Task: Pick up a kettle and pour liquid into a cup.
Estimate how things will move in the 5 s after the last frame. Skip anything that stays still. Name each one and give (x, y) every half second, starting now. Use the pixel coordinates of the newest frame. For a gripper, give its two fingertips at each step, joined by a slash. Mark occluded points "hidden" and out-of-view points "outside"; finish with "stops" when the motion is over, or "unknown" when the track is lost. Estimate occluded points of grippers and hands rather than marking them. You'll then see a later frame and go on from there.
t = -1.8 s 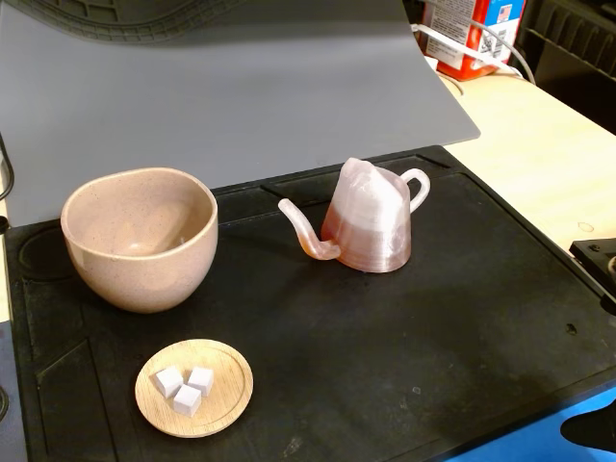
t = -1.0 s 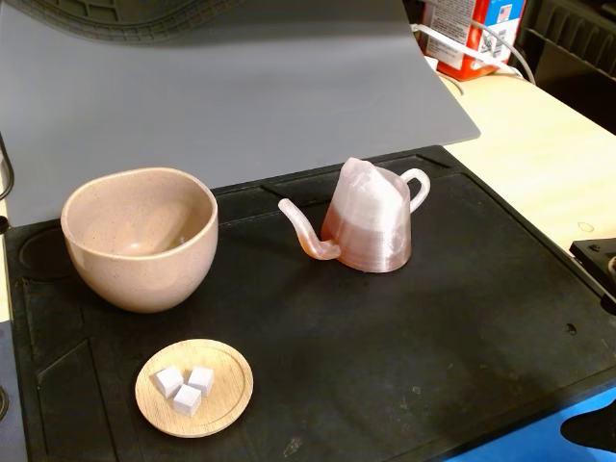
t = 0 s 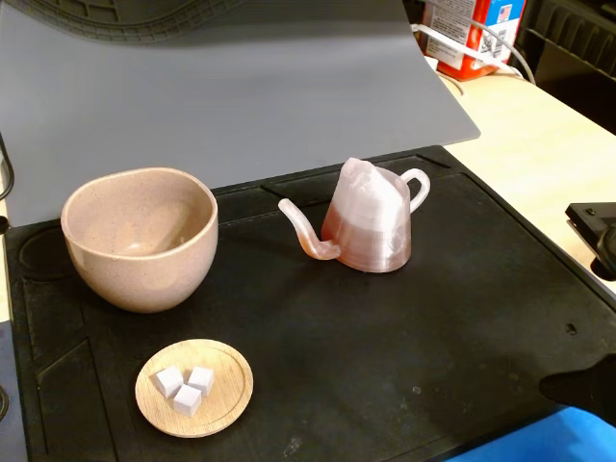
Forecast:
translucent pink kettle: (362, 219) (362, 219) (362, 219) (362, 219) (362, 219) (362, 219) (361, 219) (360, 217) (359, 191) (354, 137) (323, 121)
gripper: (581, 406)/(580, 406) (495, 266)/(479, 268) (474, 184)/(449, 195) (431, 186)/(400, 204) (416, 170)/(386, 187) (411, 158)/(382, 177) (408, 160)/(379, 179) (408, 158)/(381, 182) (409, 157)/(405, 160) (397, 88)/(394, 91) (368, 73)/(365, 76)

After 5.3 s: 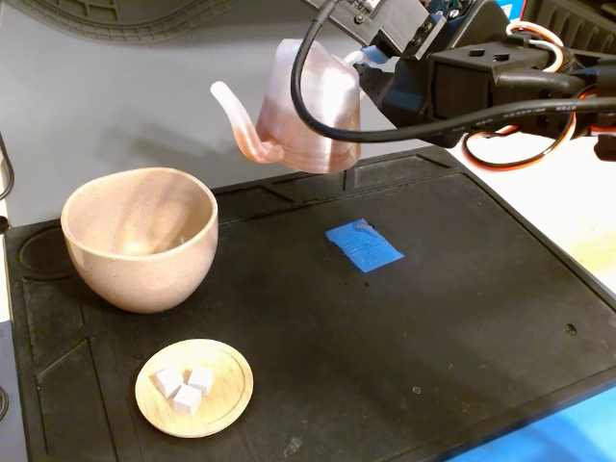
translucent pink kettle: (305, 111) (299, 123) (287, 112) (289, 113) (284, 90) (263, 92) (256, 93) (256, 93) (265, 91) (277, 89) (342, 155)
gripper: (357, 45)/(353, 49) (343, 46)/(341, 50) (322, 23)/(320, 28) (310, 8)/(309, 13) outside outside outside outside (267, 8)/(265, 13) (336, 37)/(333, 40) (399, 101)/(396, 103)

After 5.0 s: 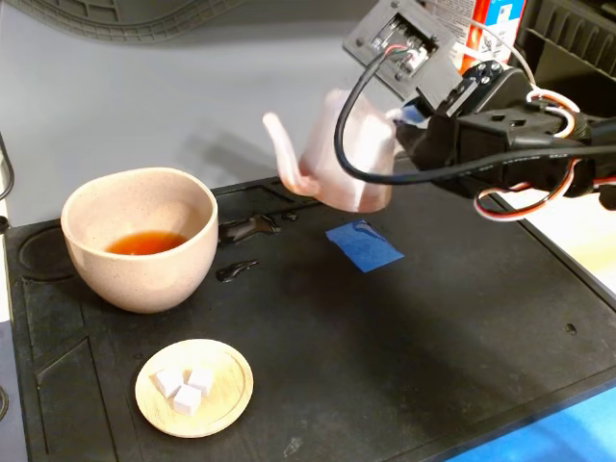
translucent pink kettle: (342, 155) (354, 187) (359, 211) (361, 221) (362, 221) (362, 220) (360, 221) (355, 222) stops
gripper: (399, 101)/(396, 103) (401, 119)/(398, 122) (402, 131)/(400, 134) (394, 158)/(392, 161) (400, 141)/(398, 144) (402, 156)/(400, 159) (399, 156)/(375, 195) (397, 163)/(370, 205) (407, 181)/(379, 223) (449, 180)/(427, 208) (531, 102)/(530, 103)

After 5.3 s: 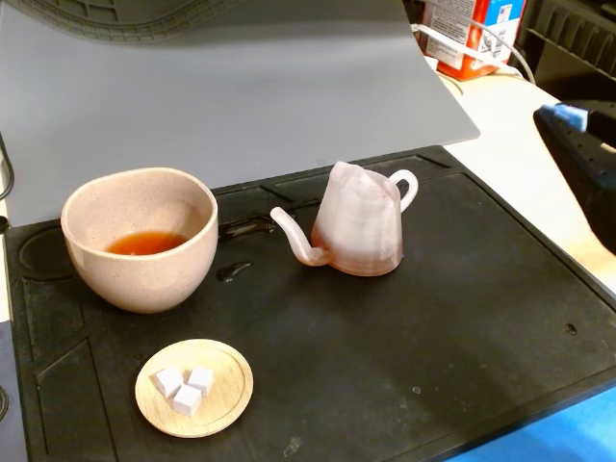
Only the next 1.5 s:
gripper: (557, 104)/(556, 104) (556, 217)/(555, 217) outside outside

